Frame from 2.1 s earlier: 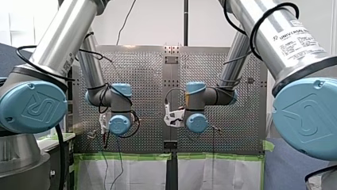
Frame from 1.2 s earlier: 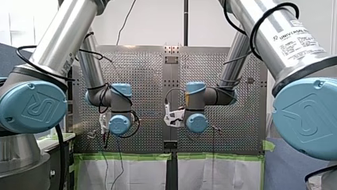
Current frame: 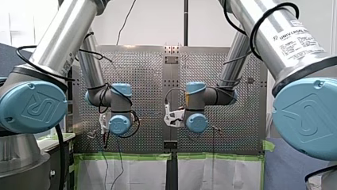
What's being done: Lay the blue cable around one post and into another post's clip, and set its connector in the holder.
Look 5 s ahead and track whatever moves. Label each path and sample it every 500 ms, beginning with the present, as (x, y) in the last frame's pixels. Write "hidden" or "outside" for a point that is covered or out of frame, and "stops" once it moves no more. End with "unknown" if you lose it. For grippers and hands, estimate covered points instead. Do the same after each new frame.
blue cable: (121, 152) (121, 152) (122, 153) (122, 153) (123, 150) (124, 146) (125, 143) (123, 132) (120, 122) (116, 112) (109, 104)
robot's left gripper: (132, 116) (132, 116) (132, 116) (135, 116) (136, 117) (134, 116) (138, 103) (131, 95) (125, 87) (114, 72) (106, 53)
robot's right gripper: (183, 113) (183, 113) (183, 113) (182, 115) (184, 135) (184, 133) (181, 112) (179, 90) (175, 65) (170, 55) (166, 52)

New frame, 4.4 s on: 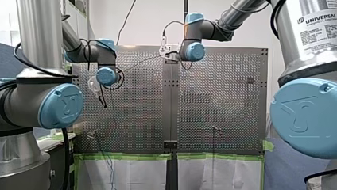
blue cable: (117, 113) (111, 105) (106, 99) (103, 98) (101, 100) (99, 103) (99, 106) (99, 109) (101, 111) (102, 113) (104, 115)
robot's left gripper: (117, 76) (108, 56) (101, 39) (97, 38) (94, 36) (92, 42) (91, 49) (92, 60) (94, 63) (98, 70) (100, 74)
robot's right gripper: (171, 54) (167, 54) (160, 47) (153, 45) (149, 51) (148, 57) (148, 56) (150, 47) (153, 52) (155, 62) (157, 68)

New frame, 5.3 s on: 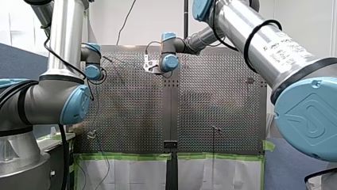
blue cable: (105, 116) (107, 116) (112, 112) (118, 107) (123, 105) (128, 103) (131, 100) (133, 103) (135, 105) (137, 108) (139, 110)
robot's left gripper: (100, 76) (102, 80) (102, 85) (102, 85) (103, 85) stops
robot's right gripper: (157, 70) (163, 78) (180, 86) (195, 93) (213, 110) (234, 116) (239, 113) (244, 134) (244, 148) (252, 144) (254, 154)

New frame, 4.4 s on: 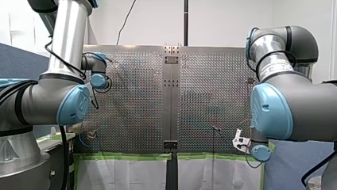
blue cable: (137, 108) (138, 110) (140, 112) (141, 113) (143, 114) (142, 113) (141, 112) stops
robot's left gripper: (105, 84) (105, 84) (105, 84) (110, 85) (115, 83) (115, 78) (103, 75) (92, 64) (87, 47) (91, 46) (99, 44)
robot's right gripper: (250, 144) (255, 152) (253, 159) (252, 160) stops

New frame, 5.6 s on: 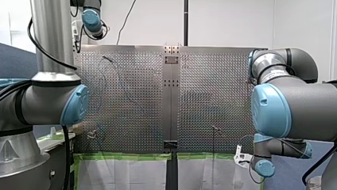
robot's left gripper: (99, 34) (99, 30) (102, 43) (101, 46) (100, 49) (98, 48) (99, 48) (103, 48) (116, 54) (123, 74) (131, 91)
robot's right gripper: (249, 159) (249, 159) (248, 159) (247, 159) (247, 160) (247, 160) (247, 159) (247, 159) (247, 155) stops

